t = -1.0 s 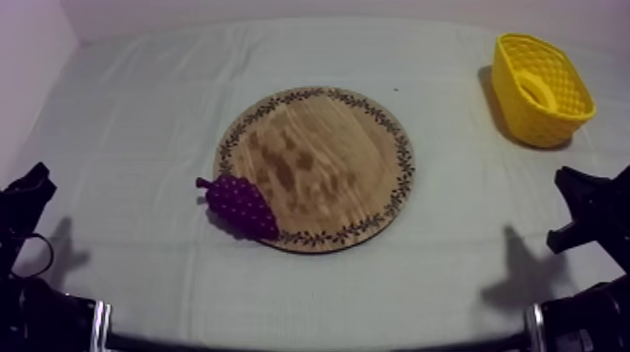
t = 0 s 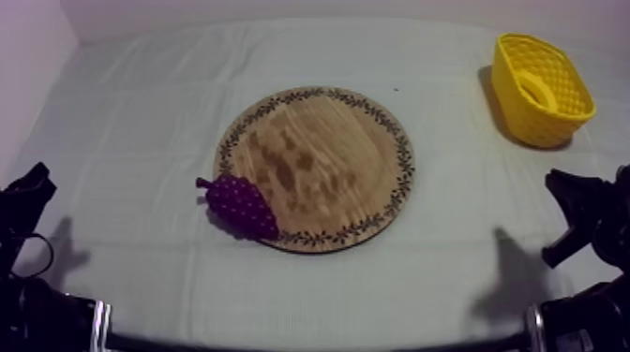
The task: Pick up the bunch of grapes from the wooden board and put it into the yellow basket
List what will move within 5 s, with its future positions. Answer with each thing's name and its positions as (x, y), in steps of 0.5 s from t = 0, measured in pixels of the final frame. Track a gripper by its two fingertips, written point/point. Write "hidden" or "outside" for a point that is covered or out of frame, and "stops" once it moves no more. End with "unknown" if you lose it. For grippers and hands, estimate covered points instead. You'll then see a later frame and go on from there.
purple bunch of grapes: (239, 207) (239, 207) (239, 207) (239, 207) (239, 207) (239, 207) (239, 207) (239, 207) (239, 207) (237, 208) (297, 86)
robot's right gripper: (556, 182)/(556, 181) (556, 118)/(556, 118) (496, 20)/(496, 20) (367, 30)/(367, 30) (309, 139)/(311, 137) (251, 194)/(292, 142) (226, 207)/(274, 147) (224, 217)/(267, 162) (227, 228)/(265, 173) (236, 221)/(261, 181) (290, 105)/(325, 73)

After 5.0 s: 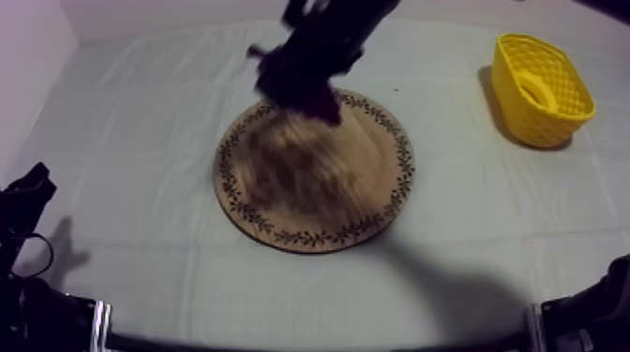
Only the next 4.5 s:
purple bunch of grapes: (297, 86) (435, 2) (508, 8) (513, 36) (517, 63) (521, 86) stops
robot's right gripper: (290, 105)/(325, 73) (426, 9)/outside (492, 14)/(524, 13) (509, 30)/(539, 32) (517, 56)/(547, 57) (511, 60)/(556, 60) (536, 10)/(568, 11) (562, 1)/(565, 1) (568, 103)/(569, 102) (558, 180)/(558, 180)

